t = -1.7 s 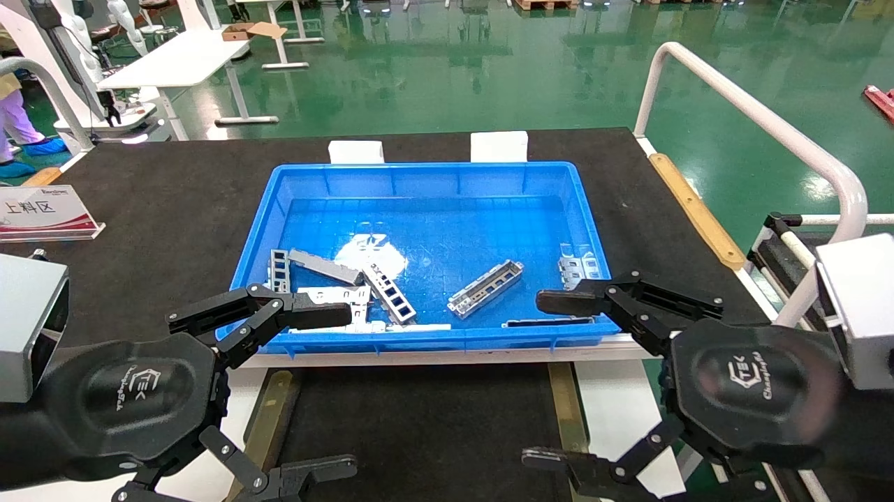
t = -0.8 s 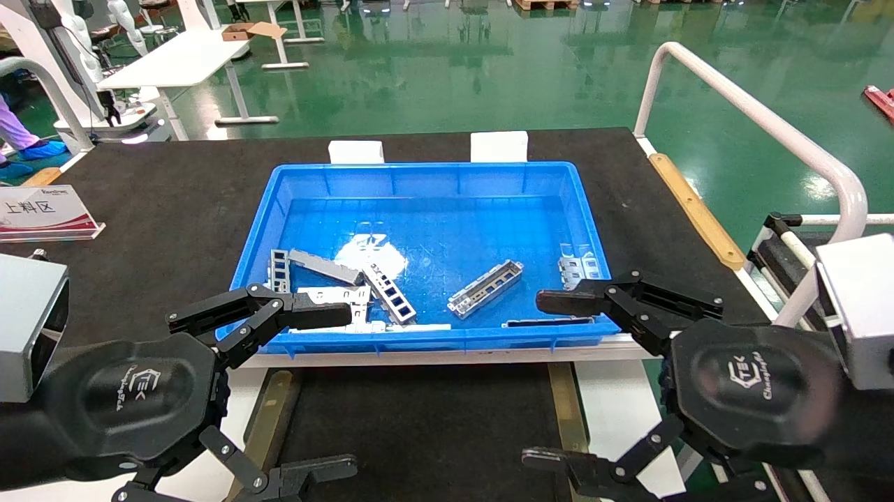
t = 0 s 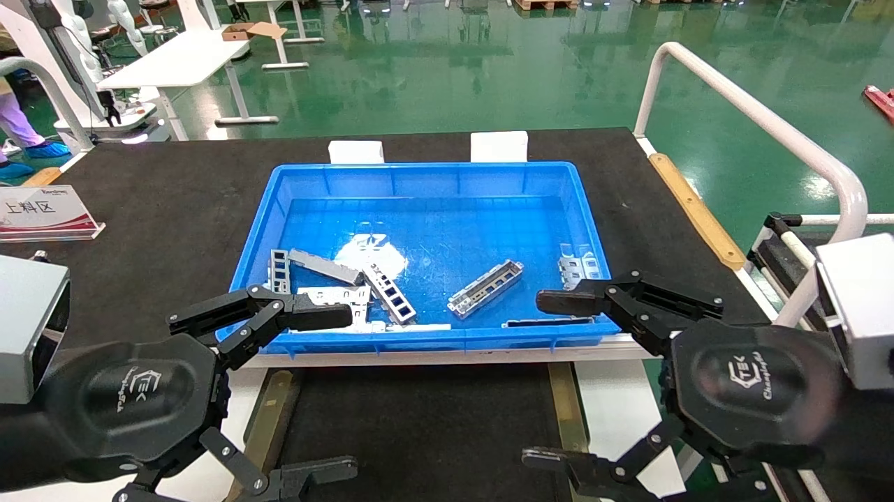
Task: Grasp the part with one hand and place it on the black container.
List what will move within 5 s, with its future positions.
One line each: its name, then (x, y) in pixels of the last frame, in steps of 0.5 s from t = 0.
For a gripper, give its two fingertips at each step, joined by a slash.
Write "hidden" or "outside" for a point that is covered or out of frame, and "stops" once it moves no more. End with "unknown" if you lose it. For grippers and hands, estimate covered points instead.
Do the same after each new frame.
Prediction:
perforated metal bracket: (485, 289) (485, 289) (485, 289) (485, 289) (485, 289) (483, 286) (480, 282) (478, 280) (490, 257) (496, 224) (521, 259)
robot's left gripper: (310, 446)/(315, 315) (379, 399)/(370, 295) (456, 307)/(432, 244) (487, 263)/(456, 220) (485, 277)/(454, 238) (484, 284)/(452, 248) (476, 282)/(448, 256) (474, 284)/(460, 271) (482, 264)/(473, 256) (489, 228)/(480, 219) (508, 252)/(501, 241)
robot's right gripper: (555, 447)/(561, 323) (555, 446)/(561, 323) (555, 446)/(561, 323) (555, 446)/(561, 323) (555, 446)/(561, 323) (554, 444)/(559, 324) (543, 425)/(549, 336) (534, 397)/(538, 356) (533, 380)/(534, 371) stops

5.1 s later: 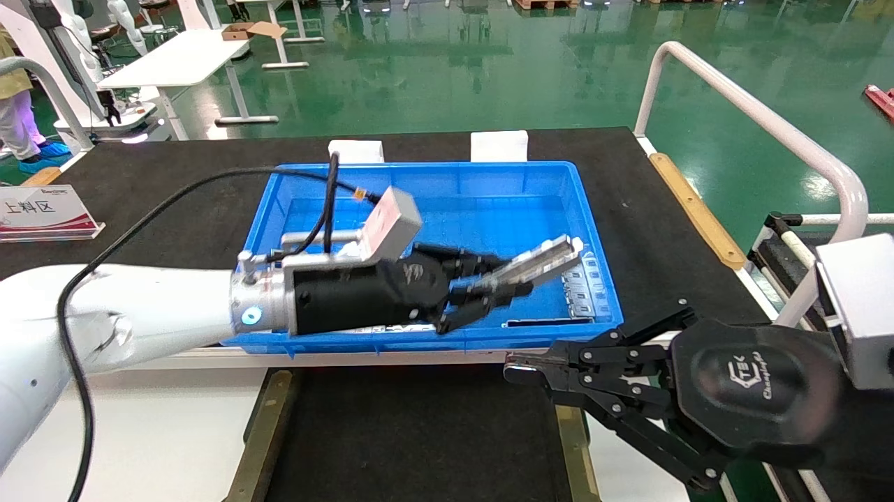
perforated metal bracket: (527, 269) (496, 420) (471, 439) (444, 440) (424, 419) (425, 410) (429, 413) (429, 417) (431, 419) stops
robot's left gripper: (507, 271)/(500, 258) (477, 402)/(472, 387) (452, 460)/(445, 450) (434, 431)/(425, 426) (413, 413)/(403, 413) (415, 409)/(406, 410) (419, 411)/(409, 413) (418, 416)/(409, 418) (422, 413)/(408, 417) (433, 410)/(406, 412) (442, 438)/(406, 422)
robot's right gripper: (533, 379)/(534, 373) (533, 379)/(534, 373) (533, 379)/(534, 373) (533, 379)/(534, 373) (533, 379)/(534, 373) (533, 379)/(534, 373) (533, 379)/(534, 373) (533, 379)/(534, 373) (533, 385)/(535, 367) (537, 408)/(541, 347) (548, 435)/(554, 329)

